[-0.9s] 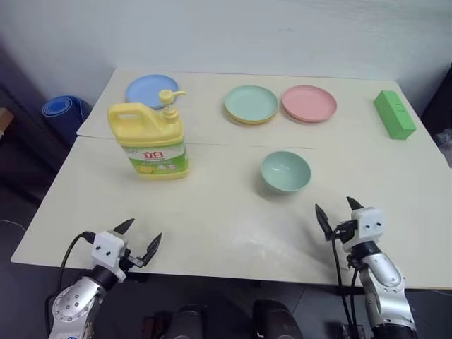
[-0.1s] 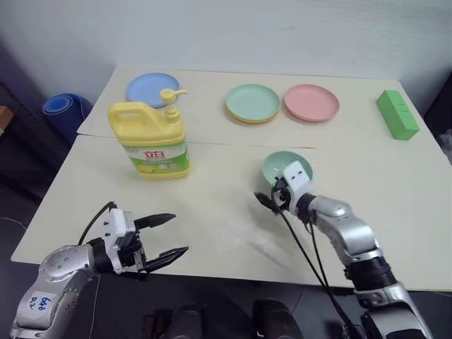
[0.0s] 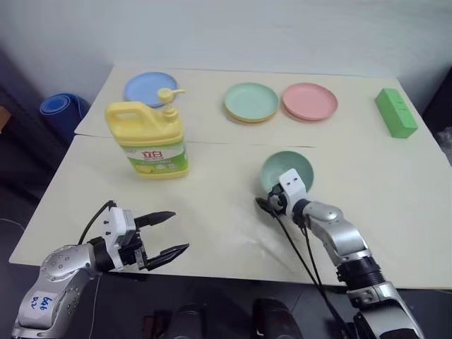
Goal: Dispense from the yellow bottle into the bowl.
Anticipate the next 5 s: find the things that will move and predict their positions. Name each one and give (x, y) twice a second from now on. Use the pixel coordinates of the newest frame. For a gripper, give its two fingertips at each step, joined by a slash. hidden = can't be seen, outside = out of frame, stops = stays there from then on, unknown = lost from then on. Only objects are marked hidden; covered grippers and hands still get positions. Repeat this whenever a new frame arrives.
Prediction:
green bowl: (287, 173) (282, 164) (273, 166) (271, 168) (270, 160) (239, 128) (192, 100) (167, 94) (157, 103) (158, 105) (160, 109)
yellow pump bottle: (151, 139) (143, 140) (139, 140) (139, 140) (137, 141) (139, 140) (123, 145) (115, 147) (119, 149) (122, 148) (123, 149)
left gripper: (176, 213)/(189, 244) (161, 191)/(181, 216) (163, 192)/(184, 216) (171, 196)/(189, 223) (172, 194)/(190, 222) (132, 111)/(150, 131) (149, 54)/(153, 57) (126, 61)/(130, 63) (125, 80)/(128, 84) (128, 78)/(131, 81) (130, 82)/(134, 85)
right gripper: (255, 198)/(275, 181) (256, 183)/(269, 172) (252, 185)/(263, 174) (249, 188)/(262, 176) (251, 174)/(261, 167) (230, 153)/(235, 143) (184, 121)/(187, 112) (159, 118)/(162, 107) (147, 127)/(150, 116) (149, 129)/(152, 118) (151, 132)/(154, 122)

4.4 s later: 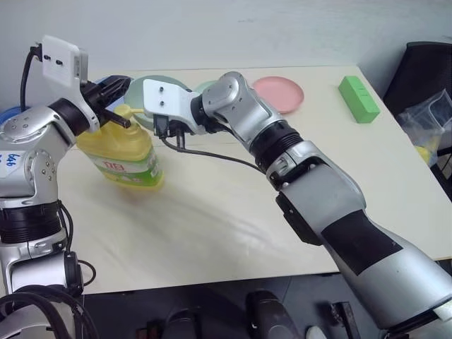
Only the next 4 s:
green bowl: (157, 105) (159, 108) (161, 112) (163, 116) (164, 122) (164, 127) (186, 121) (258, 151) (304, 179)
yellow pump bottle: (122, 148) (123, 149) (124, 149) (125, 150) (129, 152) (132, 153) (135, 151) (135, 146) (149, 141)
left gripper: (127, 77)/(131, 80) (130, 81)/(133, 84) (133, 86)/(136, 88) (135, 90)/(139, 93) (136, 95)/(139, 98) (136, 98)/(139, 101) (135, 76)/(138, 79) (155, 154)/(158, 158) (164, 219)/(169, 231)
right gripper: (149, 128)/(152, 117) (151, 131)/(154, 121) (153, 135)/(156, 125) (155, 138)/(158, 128) (160, 146)/(162, 134) (162, 151)/(164, 139) (183, 146)/(185, 134) (248, 173)/(253, 162) (286, 208)/(295, 185)

